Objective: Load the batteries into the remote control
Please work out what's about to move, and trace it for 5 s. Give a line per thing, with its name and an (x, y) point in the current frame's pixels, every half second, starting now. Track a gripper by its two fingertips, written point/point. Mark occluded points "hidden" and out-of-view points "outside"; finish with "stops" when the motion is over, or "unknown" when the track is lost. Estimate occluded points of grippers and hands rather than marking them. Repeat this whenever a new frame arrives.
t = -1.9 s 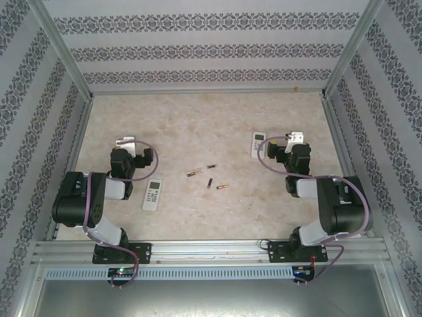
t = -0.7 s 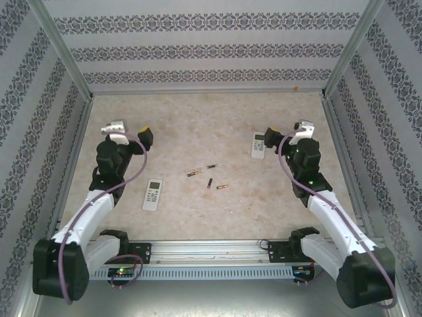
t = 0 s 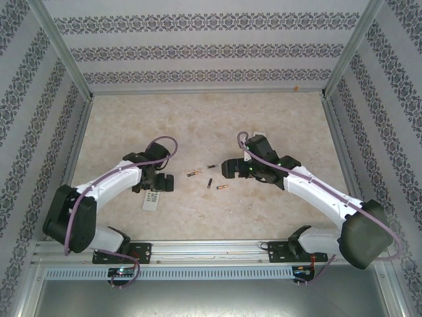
long white remote control: (152, 195) (157, 195) (192, 147) (195, 144) (199, 141) (200, 141) (196, 141) (188, 140) (180, 139) (175, 137) (170, 136)
white battery cover: hidden hidden (194, 161) (199, 158) (204, 154) (206, 153) (203, 153) (196, 153) (190, 151) (186, 148) (184, 145)
robot's left gripper: (144, 187)/(167, 187) (153, 192)/(164, 193) (189, 143)/(197, 142) (205, 119)/(205, 117) (196, 123)/(201, 121) (192, 137)/(200, 133) (191, 138)/(197, 135) (186, 134)/(188, 133) (182, 134)/(184, 133) (174, 131)/(175, 129) (168, 130)/(169, 129)
robot's right gripper: (226, 168)/(247, 167) (226, 165)/(247, 163) (218, 152)/(234, 152) (204, 136)/(208, 137) (201, 140)/(208, 138) (196, 158)/(206, 152) (194, 154)/(203, 148) (197, 144)/(211, 147) (193, 141)/(198, 146) (184, 143)/(190, 150) (181, 143)/(183, 146)

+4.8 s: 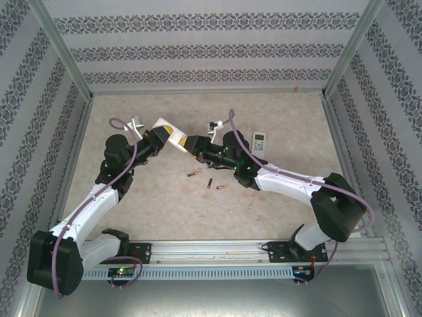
long white remote control: (171, 135) (167, 137) (163, 138) (160, 142) (161, 153) (168, 159) (180, 158) (182, 158) (196, 191) (204, 208) (204, 209)
white battery cover: (184, 145) hidden hidden hidden hidden (235, 155) hidden hidden (236, 155) stops
robot's left gripper: (171, 130)/(171, 129) (167, 131)/(167, 129) (160, 128)/(160, 126) (158, 141)/(159, 139) (160, 155)/(161, 154) (168, 156)/(170, 155) (179, 153)/(181, 152) (174, 153)/(182, 150) (144, 152)/(166, 150) (147, 159)/(168, 157) (147, 159)/(168, 157)
robot's right gripper: (181, 143)/(184, 146) (180, 143)/(183, 147) (187, 150)/(189, 152) (225, 141)/(227, 142) (224, 153)/(230, 155) (218, 145)/(233, 141) (180, 170)/(190, 150) (180, 167)/(185, 156) (204, 207)/(203, 195) (209, 218)/(207, 202) (196, 187)/(199, 172)

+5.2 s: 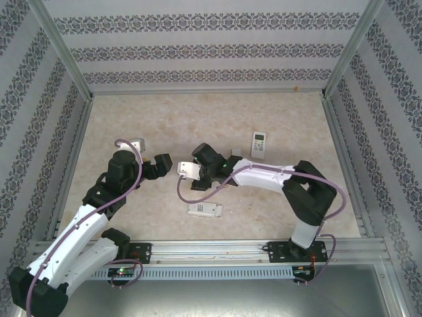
robot's left gripper: (147, 159)/(168, 157) (147, 159)/(168, 157) (148, 160)/(169, 157) (149, 160)/(170, 157) (159, 163)/(179, 161) (170, 178)/(190, 178) (170, 179)/(190, 179) (170, 179)/(190, 178) (170, 179)/(190, 178) (170, 182)/(190, 181) (178, 200)/(194, 199)
robot's right gripper: (193, 183)/(194, 169) (191, 178)/(190, 167) (192, 178)/(192, 174) (196, 167)/(197, 166) (213, 182)/(214, 182) (218, 203)/(219, 203) (215, 208)/(216, 208) (215, 208)/(216, 209) (218, 212)/(219, 212) stops

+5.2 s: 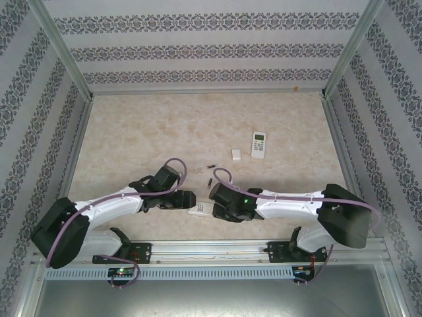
black and copper battery: (210, 183) (210, 183) (210, 183) (210, 183) hidden hidden hidden hidden hidden hidden (218, 211)
robot's left gripper: (180, 203)/(194, 202) (186, 207)/(197, 206) (186, 206)/(197, 205) (177, 189)/(195, 189) (175, 181)/(195, 182) (173, 180)/(194, 180) (169, 174)/(190, 176) (174, 170)/(193, 181) stops
robot's right gripper: (217, 212)/(220, 213) (217, 211)/(218, 211) (214, 209)/(215, 209) (220, 178)/(228, 178) (210, 180)/(216, 180) (210, 183)/(211, 183) (228, 168)/(228, 168) (236, 193)/(236, 193) (224, 202)/(223, 202) (220, 207)/(219, 207) (222, 210)/(220, 210)

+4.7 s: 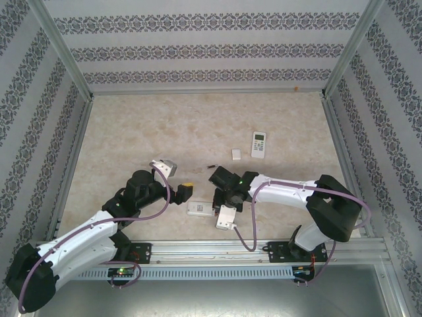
robot's left gripper: (174, 171)/(192, 184) (174, 171)/(192, 184) (171, 174)/(191, 180) (184, 190)/(198, 191) (186, 199)/(199, 199) (187, 205)/(197, 203) (187, 205)/(195, 203) (187, 205)/(195, 202) (177, 201)/(195, 199) (171, 186)/(191, 188) (169, 182)/(189, 185)
robot's right gripper: (220, 208)/(220, 208) (222, 212)/(218, 211) (211, 206)/(207, 200) (218, 193)/(220, 194) (219, 207)/(222, 208) (219, 210)/(222, 211) (219, 211)/(221, 212) (218, 213)/(220, 214) (215, 202)/(219, 203) (225, 154)/(240, 149) (235, 163)/(242, 148)

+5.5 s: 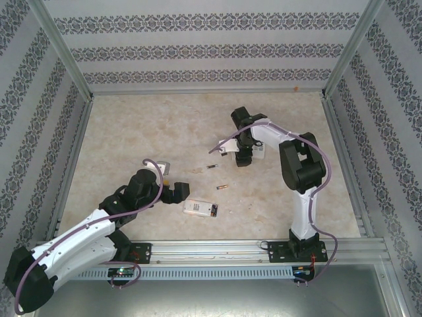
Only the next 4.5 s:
white battery cover: (236, 155) hidden hidden hidden hidden hidden hidden (212, 210) stops
robot's left gripper: (169, 182)/(188, 186) (168, 181)/(188, 185) (167, 180)/(187, 184) (163, 180)/(183, 182) (156, 182)/(174, 177) (157, 184)/(175, 178) (158, 185)/(175, 179) (164, 194)/(181, 189) (175, 200)/(189, 197) (179, 207)/(191, 205)
robot's right gripper: (240, 163)/(237, 148) (238, 161)/(235, 149) (231, 167)/(229, 156) (218, 201)/(217, 188) (214, 215)/(215, 202) (212, 216)/(214, 202) (211, 215)/(214, 198) (216, 199)/(230, 198) (211, 208)/(222, 208) (213, 210)/(222, 211)

